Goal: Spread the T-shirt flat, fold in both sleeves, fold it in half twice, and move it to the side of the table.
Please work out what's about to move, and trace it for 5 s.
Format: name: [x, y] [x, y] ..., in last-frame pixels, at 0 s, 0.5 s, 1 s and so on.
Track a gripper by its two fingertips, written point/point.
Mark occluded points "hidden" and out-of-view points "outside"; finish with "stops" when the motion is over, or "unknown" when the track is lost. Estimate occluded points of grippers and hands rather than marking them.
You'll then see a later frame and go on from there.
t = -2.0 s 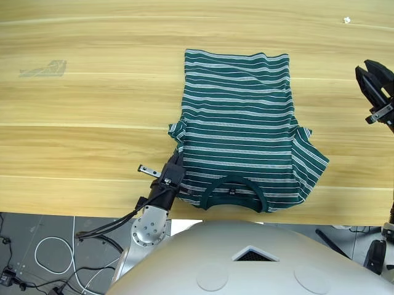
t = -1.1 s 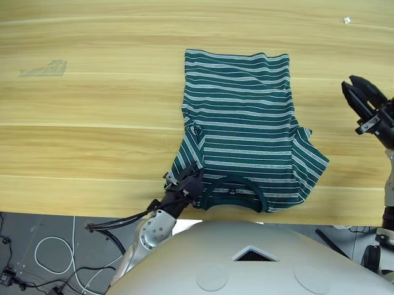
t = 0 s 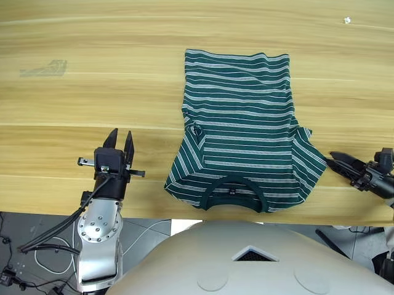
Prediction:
left gripper: [117, 128]/[130, 130] [125, 129]/[137, 132] [132, 129]/[144, 133] [135, 128]/[147, 131] [139, 129]/[151, 132] [141, 129]/[153, 133] [142, 129]/[153, 133] [140, 128]/[152, 132] [144, 129]/[155, 134] [143, 130]/[155, 134] [131, 126]/[142, 136]
right gripper: [324, 160]/[329, 152] [324, 161]/[328, 154] [326, 158]/[327, 155] [325, 155]/[328, 152] [325, 159]/[329, 153] [324, 160]/[326, 155] [322, 161]/[323, 158] [315, 162]/[316, 160] [289, 160]/[290, 158] [275, 169]/[277, 163] [286, 141]/[303, 117]

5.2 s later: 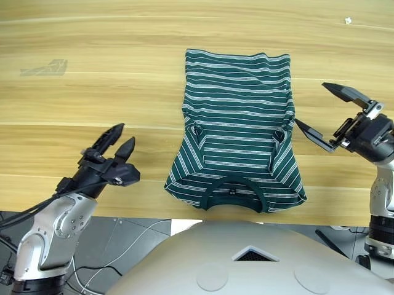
green striped T-shirt: [236, 135] [236, 135] [236, 135] [237, 135] [235, 134] [223, 131] [221, 138] [218, 139] [212, 119] [205, 102] [200, 97]
left gripper: [124, 124]/[134, 137] [157, 167]/[152, 173] [174, 171]/[168, 179] [176, 176]/[172, 181] [174, 176]/[173, 179] [160, 162]/[159, 165] [152, 184]/[151, 187] [149, 176]/[148, 179] [146, 113]/[146, 116] [129, 60]/[134, 66] [107, 50]/[119, 57]
right gripper: [295, 119]/[322, 84] [307, 171]/[311, 147] [301, 182]/[306, 159] [297, 187]/[298, 176] [291, 189]/[290, 187] [280, 178]/[280, 175] [300, 167]/[300, 162] [302, 155]/[302, 149] [278, 96]/[279, 91] [270, 51]/[275, 44] [266, 42]/[277, 31]

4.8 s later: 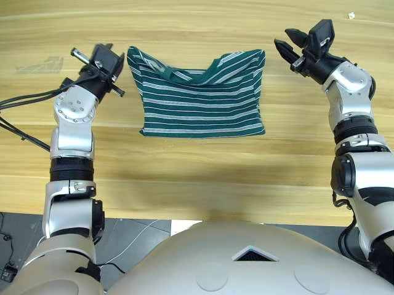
green striped T-shirt: [199, 97] [200, 96] [213, 92] [246, 106] [241, 122] [232, 124] [224, 125] stops
left gripper: [111, 44]/[124, 53] [99, 58]/[111, 63] [101, 27]/[115, 34] [122, 42]/[135, 49] [142, 51]/[155, 59] [149, 46]/[162, 55] [157, 50]/[170, 60] [169, 94]/[175, 104] [180, 137]/[180, 148] [188, 165]/[184, 174] [190, 170]/[187, 175]
right gripper: [275, 40]/[285, 30] [254, 44]/[264, 33] [251, 74]/[255, 62] [281, 125]/[284, 111] [247, 151]/[250, 134] [230, 164]/[231, 149] [220, 174]/[219, 161] [237, 174]/[236, 160] [253, 174]/[254, 160] [261, 174]/[262, 162] [256, 172]/[255, 168]

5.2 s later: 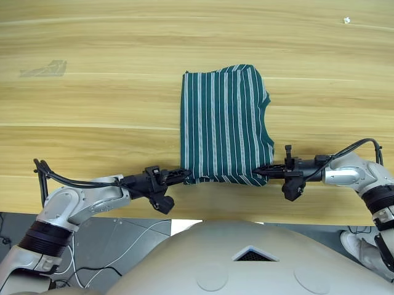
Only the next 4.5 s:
green striped T-shirt: [225, 125] [219, 126] [221, 139] [220, 127] [220, 112] [222, 108] [223, 104] [300, 99] [361, 115] [361, 113]
left gripper: [191, 172]/[188, 175] [186, 178]/[185, 181] [169, 183]/[169, 187] [164, 117]/[164, 120] [169, 79]/[172, 87] [156, 57]/[165, 70] [142, 38]/[157, 49] [117, 36]/[136, 42] [99, 39]/[120, 42] [97, 30]/[119, 32]
right gripper: [254, 172]/[253, 170] [259, 167]/[257, 160] [278, 164]/[277, 159] [268, 116]/[268, 109] [256, 82]/[259, 74] [247, 76]/[253, 64] [228, 83]/[234, 72] [302, 92]/[312, 84] [374, 106]/[389, 103] outside

